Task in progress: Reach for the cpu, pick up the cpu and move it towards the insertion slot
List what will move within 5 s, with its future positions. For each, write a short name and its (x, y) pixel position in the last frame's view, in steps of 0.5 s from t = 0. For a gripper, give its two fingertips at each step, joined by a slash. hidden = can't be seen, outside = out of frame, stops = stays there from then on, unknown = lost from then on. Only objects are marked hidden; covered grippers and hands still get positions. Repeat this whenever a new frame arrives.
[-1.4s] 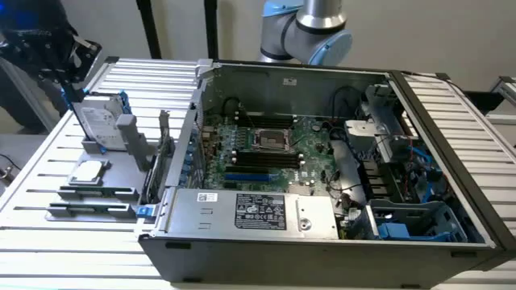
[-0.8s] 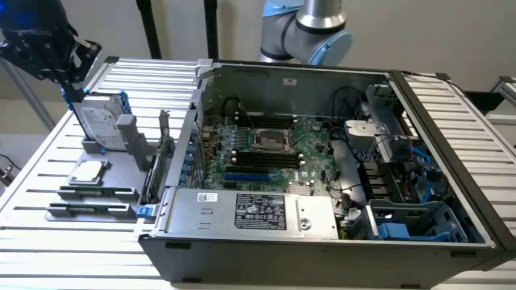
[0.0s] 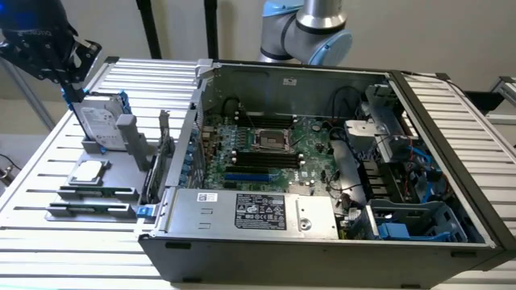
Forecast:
gripper: (80, 97)/(79, 97) (75, 97)/(75, 97) (63, 97)/(63, 97) (52, 98)/(52, 98) (48, 101)/(47, 101) (47, 102)/(47, 102) (47, 101)/(46, 101) (46, 102)/(44, 102) (52, 102)/(38, 101) (59, 101)/(29, 100) (63, 101)/(23, 99)

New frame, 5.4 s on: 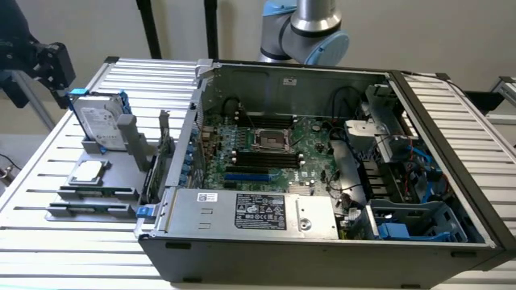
gripper: (66, 104)/(26, 103) (68, 109)/(29, 108) (70, 114)/(32, 113) (73, 118)/(35, 117) (75, 123)/(38, 122) (77, 127)/(40, 126) (80, 131)/(43, 131) (82, 136)/(46, 135) (84, 140)/(49, 139) (87, 144)/(52, 143) (89, 147)/(54, 147)

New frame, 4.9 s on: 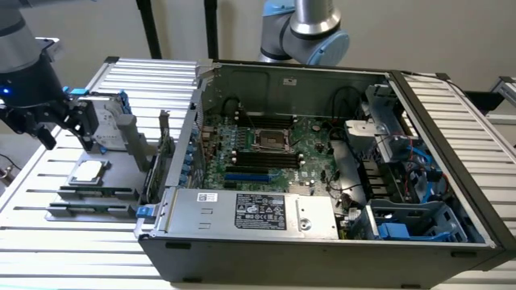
gripper: (88, 147)/(54, 146) (91, 151)/(56, 150) (93, 154)/(59, 154) (95, 158)/(62, 157) (97, 161)/(64, 160) (98, 163)/(66, 163) (99, 165)/(68, 165) (100, 167)/(69, 166) (101, 168)/(70, 167) stops

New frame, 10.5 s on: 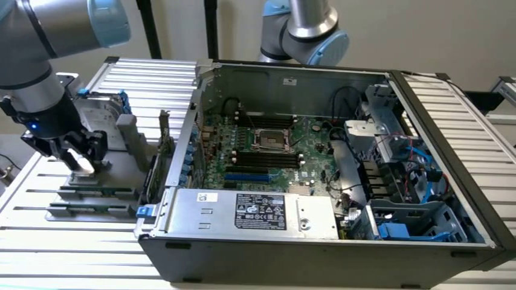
silver square CPU: (86, 166) (82, 159) (78, 151) (74, 144) (69, 136) (65, 126) (62, 116) (62, 106) (69, 97) (76, 87) (82, 77)
gripper: (97, 168)/(75, 167) (93, 161)/(70, 160) (89, 153)/(65, 152) (86, 145)/(61, 144) (83, 136)/(57, 135) (80, 127)/(53, 126) (77, 117)/(49, 116) (76, 106)/(47, 105) (82, 95)/(51, 94) (92, 85)/(60, 84) (102, 77)/(69, 76)

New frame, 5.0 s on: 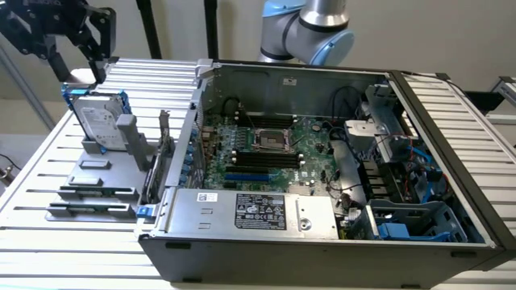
silver square CPU: (82, 77) (97, 75) (110, 74) (123, 73) (138, 73) (153, 72) (169, 71) (185, 71) (201, 71) (217, 71) (233, 72)
gripper: (102, 77)/(69, 76) (115, 74)/(82, 72) (129, 74)/(96, 72) (143, 73)/(111, 71) (157, 73)/(125, 70) (171, 73)/(139, 70) (185, 72)/(154, 69) (200, 71)/(169, 68) (215, 71)/(184, 68) (230, 72)/(200, 69) (245, 72)/(215, 69)

